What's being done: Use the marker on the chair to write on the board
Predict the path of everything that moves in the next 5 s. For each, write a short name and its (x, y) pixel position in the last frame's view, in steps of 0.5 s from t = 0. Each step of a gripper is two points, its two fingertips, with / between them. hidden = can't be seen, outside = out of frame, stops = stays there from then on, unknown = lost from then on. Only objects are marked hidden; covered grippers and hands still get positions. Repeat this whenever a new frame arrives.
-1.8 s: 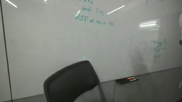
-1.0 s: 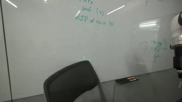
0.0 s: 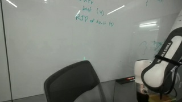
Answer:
purple marker: hidden hidden hidden hidden hidden hidden hidden hidden hidden (125, 83) (122, 72)
gripper: outside outside outside outside outside outside outside outside (128, 98)/(127, 99) (124, 82)/(122, 82) (122, 72)/(120, 73)

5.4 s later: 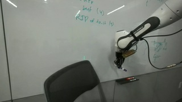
purple marker: (121, 68) (121, 65) (121, 64) (122, 62) (124, 62) (126, 62) (127, 63) (125, 62) (125, 63) (126, 64) (127, 67)
gripper: (120, 67)/(119, 68) (121, 64)/(120, 65) (121, 64)/(120, 65) (122, 62)/(121, 63) (124, 62)/(123, 63) (126, 62)/(125, 63) (128, 62)/(126, 63) (126, 62)/(125, 63) (126, 64)/(124, 64) (128, 64)/(127, 64) (128, 68)/(127, 68)

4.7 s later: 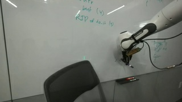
purple marker: (127, 64) (126, 70) (122, 73) (121, 72) (120, 71) (119, 71) (120, 70) (121, 69) (123, 69) (125, 70) (126, 71)
gripper: (128, 64)/(127, 65) (127, 71)/(126, 72) (122, 73)/(121, 74) (120, 71)/(119, 72) (120, 70)/(119, 71) (119, 70)/(118, 71) (120, 70)/(119, 71) (122, 69)/(121, 69) (124, 68)/(123, 68) (126, 69)/(125, 70) (127, 71)/(126, 72)

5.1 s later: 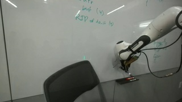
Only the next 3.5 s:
purple marker: (126, 71) (126, 74) (131, 87) hidden hidden hidden hidden hidden
gripper: (128, 71)/(126, 72) (129, 75)/(128, 76) (132, 87)/(131, 88) outside outside outside outside (122, 93)/(119, 97)

